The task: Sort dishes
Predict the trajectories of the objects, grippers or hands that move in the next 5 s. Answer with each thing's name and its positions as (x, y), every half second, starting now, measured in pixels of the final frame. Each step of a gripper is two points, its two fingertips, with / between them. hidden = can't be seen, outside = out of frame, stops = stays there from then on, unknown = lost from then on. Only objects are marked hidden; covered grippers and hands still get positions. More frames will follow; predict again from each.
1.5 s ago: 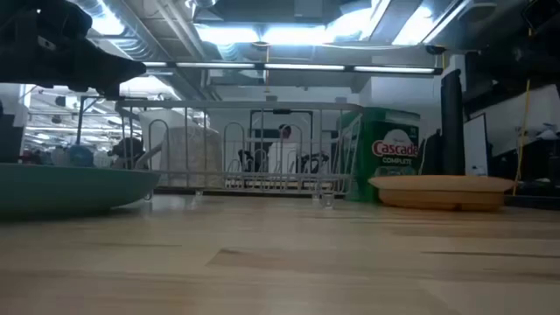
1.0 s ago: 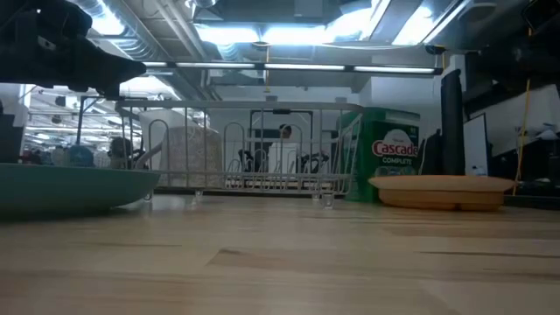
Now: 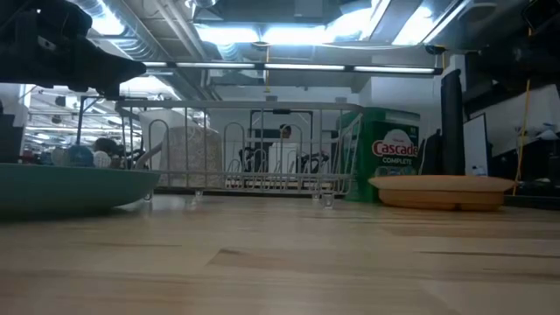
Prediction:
robot's right gripper: (486, 57)/(475, 66) (486, 57)/(475, 65) (484, 49)/(473, 58) (473, 33)/(466, 43) (472, 32)/(459, 53) (460, 7)/(452, 35) (453, 3)/(444, 33) (464, 27)/(470, 42) (477, 118)/(495, 125) (468, 150)/(486, 154) (476, 175)/(497, 180)

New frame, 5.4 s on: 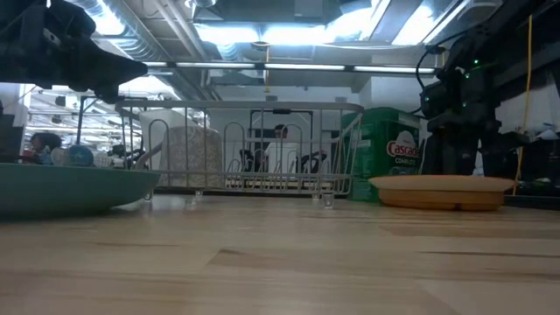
orange patterned plate: (442, 184) (442, 184) (436, 181) (433, 181) (433, 181) (433, 181) (435, 184) (435, 185) (430, 184) stops
orange divided plate: (441, 199) (441, 199) (441, 199) (441, 199) (441, 199) (441, 199) (441, 199) (440, 199) (436, 199) (431, 199) (430, 199)
robot's left gripper: (146, 71)/(145, 71) (146, 71)/(145, 71) (146, 71)/(145, 71) (146, 60)/(146, 60) (147, 16)/(146, 15) outside (257, 7)/(257, 7) (257, 8)/(257, 8) (257, 8)/(257, 8) (257, 8)/(257, 8) (254, 21)/(254, 21)
robot's right gripper: (474, 177)/(495, 182) (474, 178)/(497, 182) (475, 199)/(500, 207) (475, 199)/(491, 204) (477, 201)/(492, 205) (476, 201)/(492, 205) (477, 198)/(491, 203) (473, 192)/(487, 196) (476, 190)/(490, 194) (475, 186)/(488, 191) (454, 181)/(466, 186)

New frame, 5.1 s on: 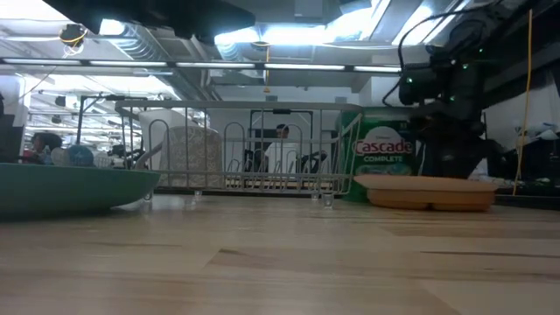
robot's right gripper: (448, 181)/(458, 187) (426, 169)/(426, 176) (429, 168)/(425, 174) (426, 169)/(419, 177) (431, 173)/(420, 174) (438, 196)/(426, 191) (427, 203)/(421, 189) (439, 212)/(432, 204) (425, 185)/(425, 185) (435, 174)/(435, 174) (438, 196)/(438, 196)

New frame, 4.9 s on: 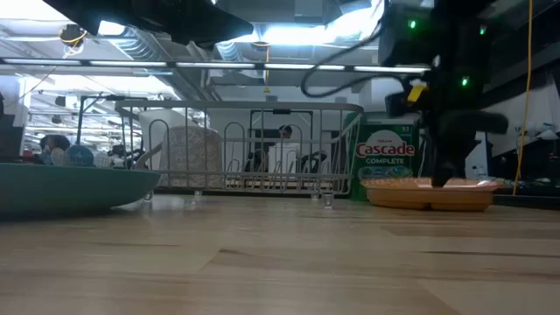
orange patterned plate: (431, 186) (404, 164) (403, 162) stops
robot's left gripper: (251, 31)/(251, 30) (251, 31)/(251, 30) (251, 31)/(251, 30) outside (320, 31)/(321, 30) (327, 89)/(332, 81) (360, 106)/(366, 99) (364, 124)/(371, 119) (370, 122)/(374, 120) (371, 122)/(372, 122) (370, 125)/(370, 125)
robot's right gripper: (437, 189)/(437, 189) (453, 207)/(453, 207) (446, 206)/(446, 206) (445, 207)/(444, 204) (445, 207)/(444, 204) (446, 208)/(444, 204) (445, 208)/(444, 204) (446, 208)/(444, 204) (446, 208)/(445, 205) (446, 208)/(445, 205) (442, 213)/(440, 208)

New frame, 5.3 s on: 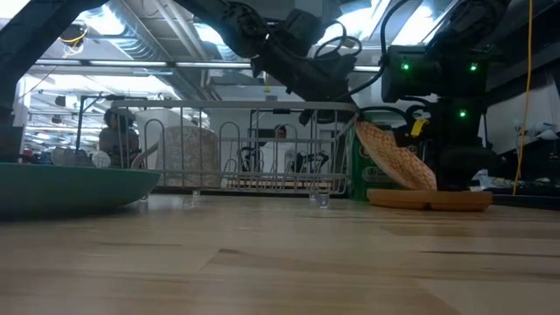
robot's left gripper: (365, 132)/(369, 129) (365, 134)/(372, 127) (365, 134)/(372, 127) (366, 134)/(371, 130) (368, 132)/(368, 132) (368, 129)/(369, 128) (373, 120)/(374, 118) (381, 107)/(382, 105) (382, 107)/(382, 106) (383, 106)/(382, 106) (378, 100)/(378, 100)
robot's right gripper: (441, 212)/(439, 208) (434, 208)/(431, 203) (430, 207)/(426, 201) (435, 207)/(431, 202) (439, 208)/(434, 203) (436, 209)/(431, 205) (434, 209)/(429, 204) (429, 206)/(424, 201) stops

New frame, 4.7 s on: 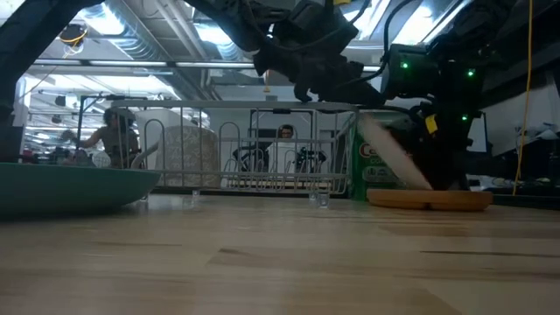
orange patterned plate: (397, 157) (395, 157) (395, 157) (395, 157) (395, 157) (395, 157) (394, 156) (394, 155) (390, 152) (382, 150) (376, 149)
white wire dish rack: (235, 150) (235, 150) (235, 150) (235, 150) (235, 150) (235, 150) (235, 150) (235, 150) (233, 150) (227, 149) (222, 148)
robot's left gripper: (383, 104)/(382, 104) (378, 91)/(377, 91) (369, 95)/(369, 96) (380, 79)/(380, 81) (372, 81)/(372, 83) (362, 78)/(362, 91) (350, 100)/(338, 116) (362, 101)/(350, 116) (370, 109)/(356, 124) (367, 112)/(353, 127) (363, 109)/(349, 124)
robot's right gripper: (429, 207)/(423, 202) (426, 206)/(420, 201) (426, 207)/(420, 201) (427, 207)/(420, 202) (427, 207)/(420, 202) (427, 207)/(421, 202) (427, 207)/(420, 202) (426, 207)/(419, 202) (419, 203)/(412, 197) (402, 196)/(401, 195) (399, 197)/(398, 196)

